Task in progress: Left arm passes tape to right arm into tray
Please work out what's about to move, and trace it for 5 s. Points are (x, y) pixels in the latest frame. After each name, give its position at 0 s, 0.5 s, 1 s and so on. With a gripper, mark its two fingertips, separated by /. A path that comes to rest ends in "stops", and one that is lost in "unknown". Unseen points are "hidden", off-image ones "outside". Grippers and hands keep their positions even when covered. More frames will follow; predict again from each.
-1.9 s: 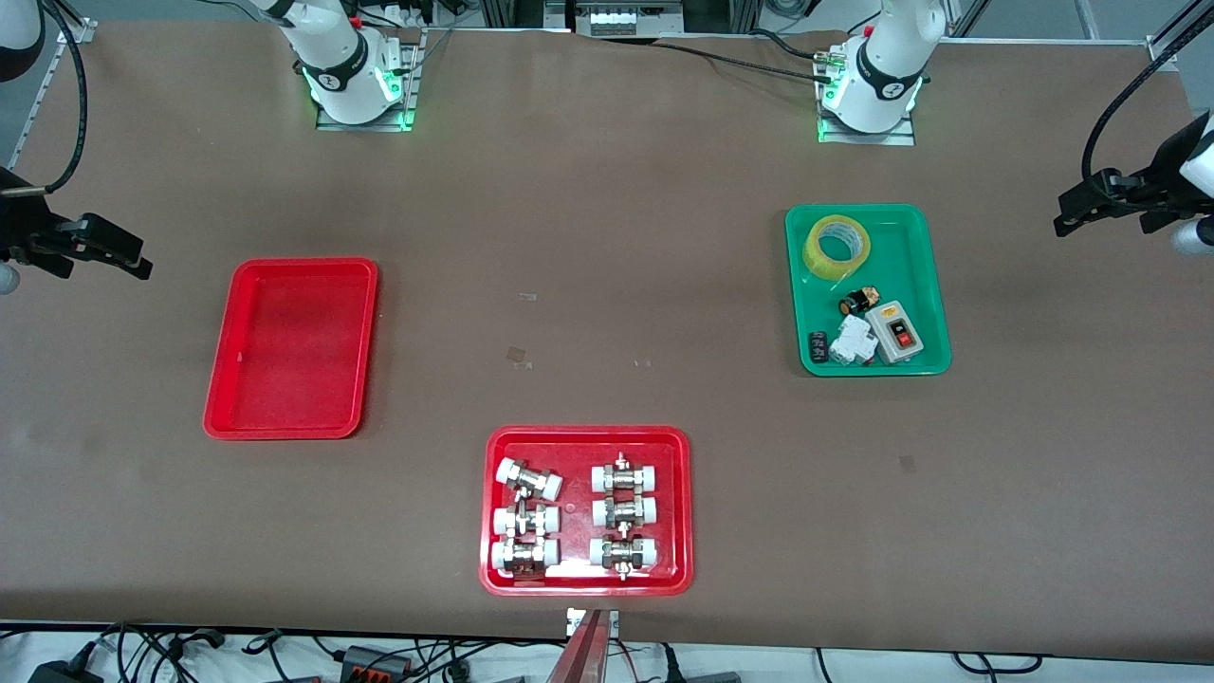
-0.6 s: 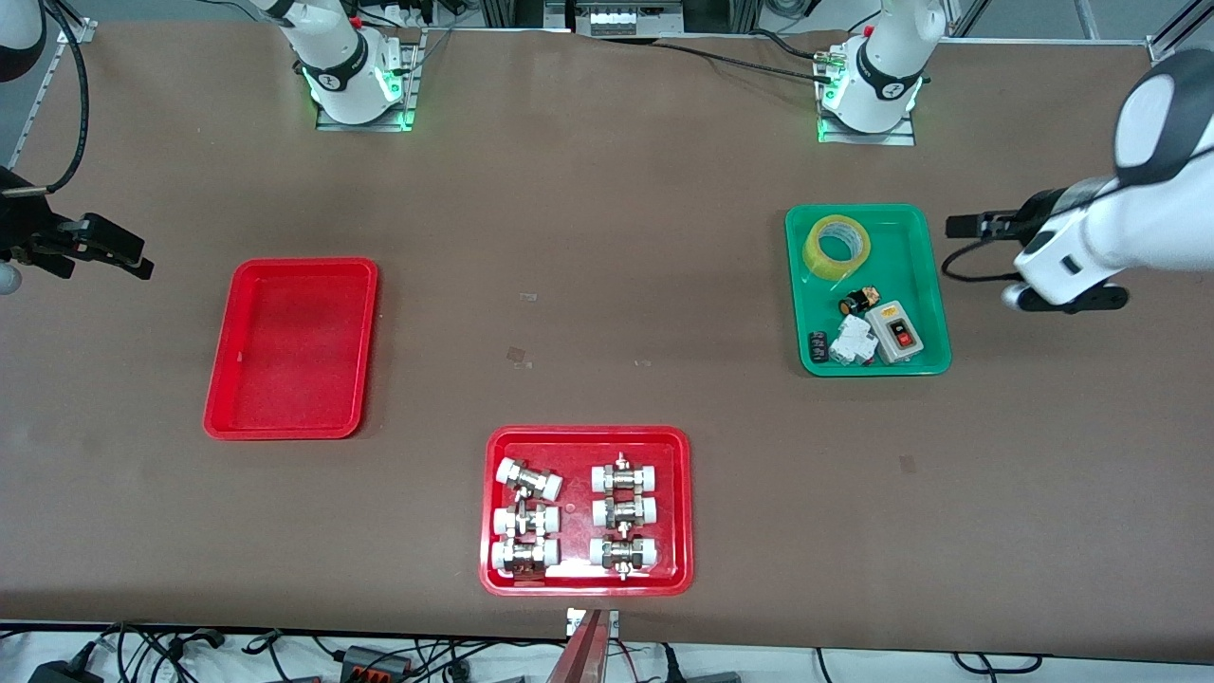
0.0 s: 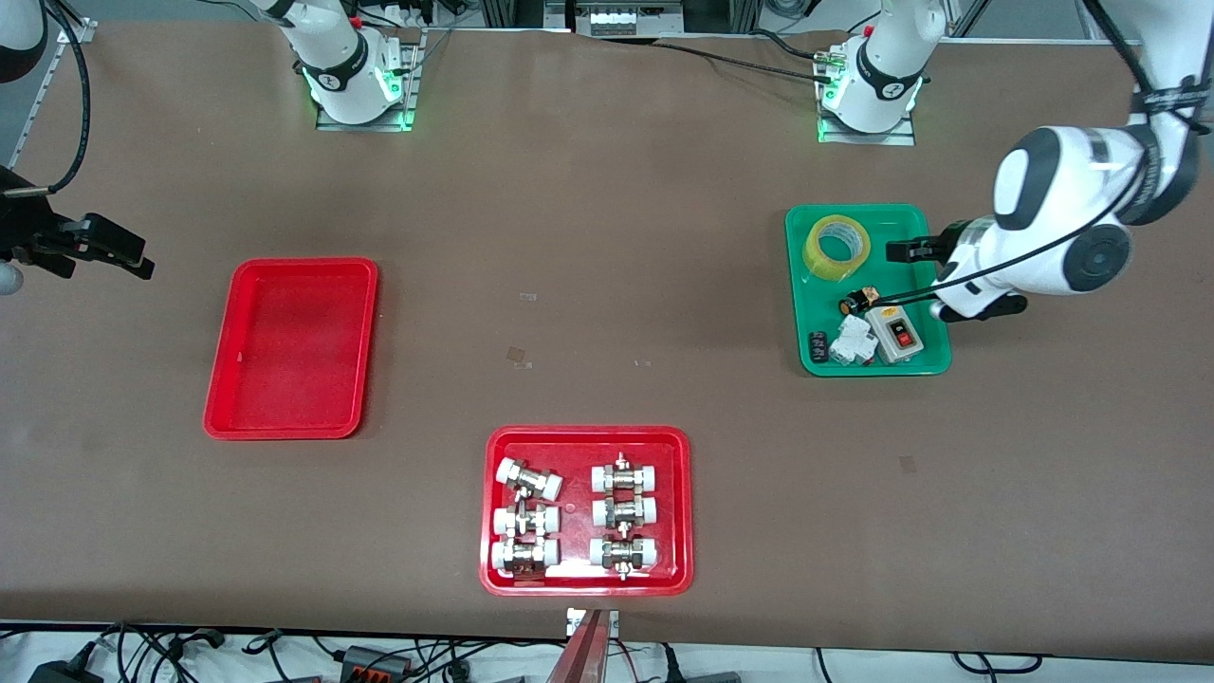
yellow tape roll: (837, 247) (837, 247) (837, 247) (837, 247) (837, 247) (835, 251) (836, 255) (767, 224) (642, 168) (574, 184) (578, 196)
robot's left gripper: (891, 248)/(944, 241) (863, 249)/(909, 240) (849, 246)/(894, 238) (853, 241)/(873, 238) (857, 240)/(867, 238) (855, 243)/(865, 242) (871, 250)/(883, 250) (806, 227)/(818, 228) (677, 164)/(689, 166) (604, 175)/(616, 175) (607, 185)/(619, 185)
robot's right gripper: (74, 271)/(147, 273) (71, 271)/(145, 273) (71, 271)/(145, 273) (71, 271)/(145, 273) (71, 270)/(145, 272) (71, 270)/(145, 272) (76, 269)/(148, 270) (130, 256)/(201, 252) (253, 251)/(316, 235) (377, 224)/(420, 195) (490, 218)/(537, 185)

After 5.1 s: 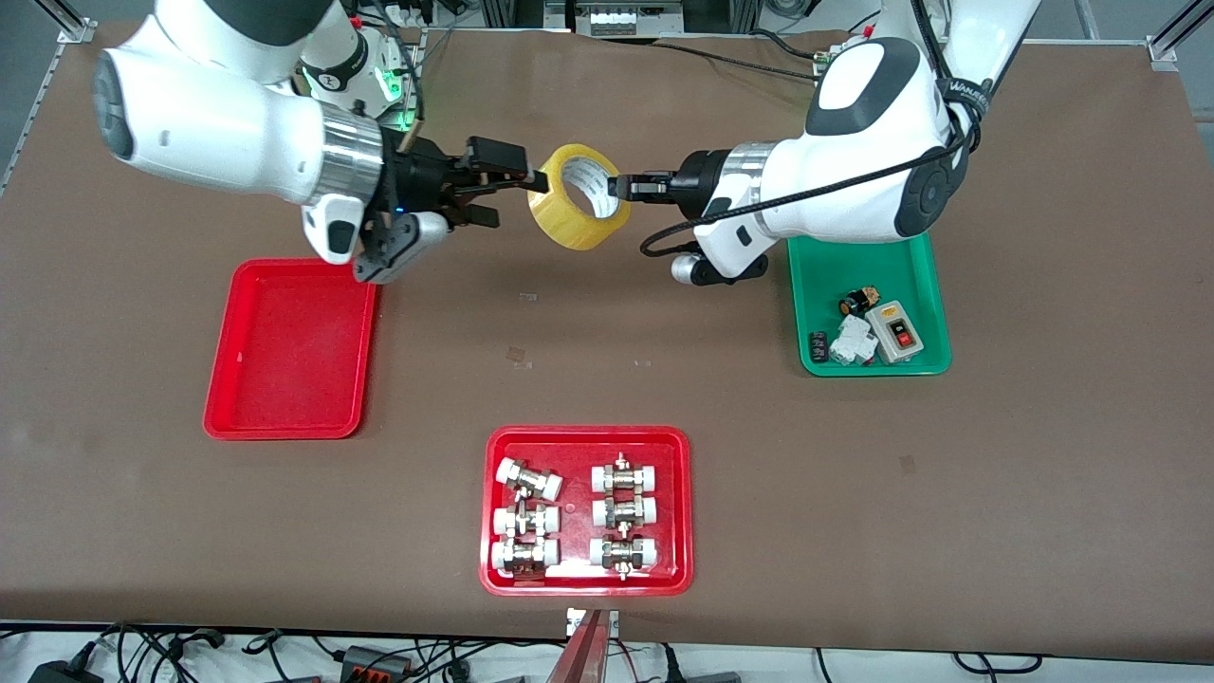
yellow tape roll: (579, 197) (584, 203) (585, 203) (586, 203) (588, 203) (590, 201) (583, 211) (502, 303) (367, 356) (293, 349) (295, 349)
robot's left gripper: (608, 186)/(620, 186) (614, 191)/(626, 191) (616, 193)/(627, 193) (616, 193)/(628, 193) (616, 193)/(628, 193) (618, 192)/(631, 192) (655, 198)/(701, 196) (795, 222)/(854, 216) (900, 215)/(965, 219) (1002, 190)/(1075, 204) (1023, 199)/(1098, 215)
robot's right gripper: (498, 218)/(545, 185) (516, 219)/(560, 188) (525, 220)/(569, 190) (536, 217)/(579, 188) (554, 211)/(581, 193) (557, 209)/(582, 192) (555, 217)/(580, 201) (479, 300)/(501, 296) (321, 353)/(332, 361) (274, 345)/(279, 347) (285, 341)/(291, 342)

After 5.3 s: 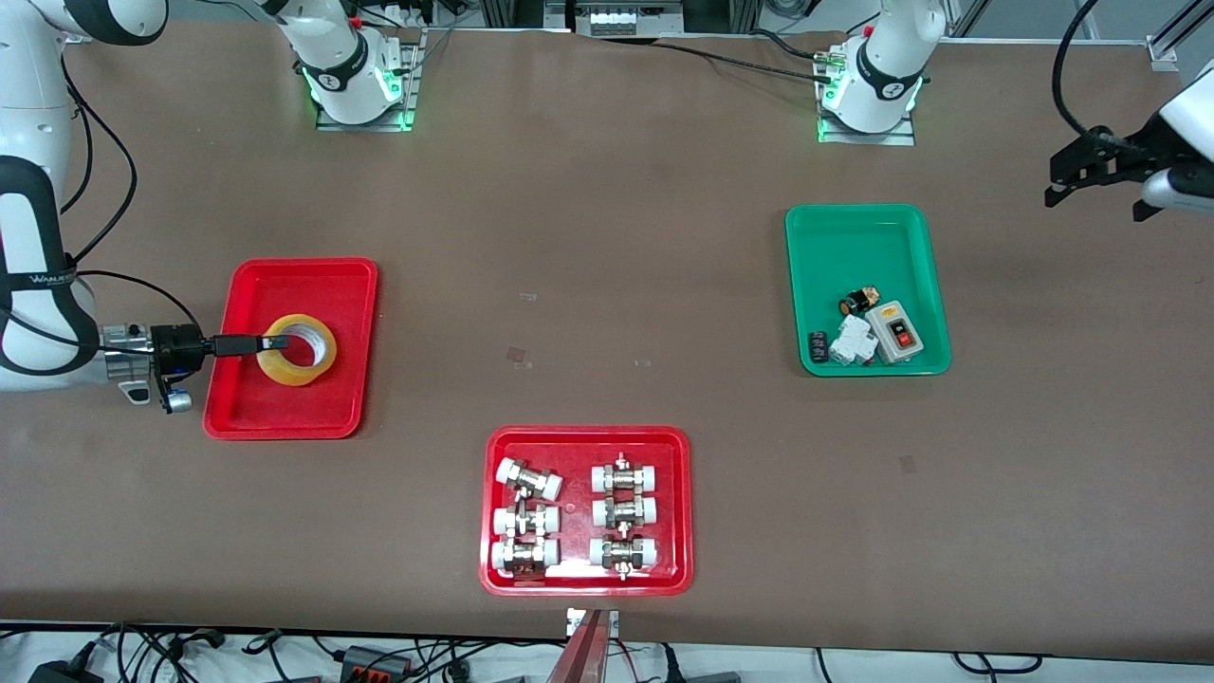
robot's left gripper: (1048, 201)/(1129, 215) (1059, 201)/(1142, 205) (1061, 203)/(1143, 205) (1056, 203)/(1139, 205) (1056, 203)/(1139, 206) (1067, 225)/(1152, 229) stops
robot's right gripper: (278, 340)/(288, 341) (285, 346)/(299, 341) (238, 344)/(269, 333) (132, 321)/(188, 318) (70, 320)/(141, 317) (83, 330)/(157, 332) (62, 324)/(138, 328) (78, 285)/(152, 289) (87, 255)/(160, 258) stops

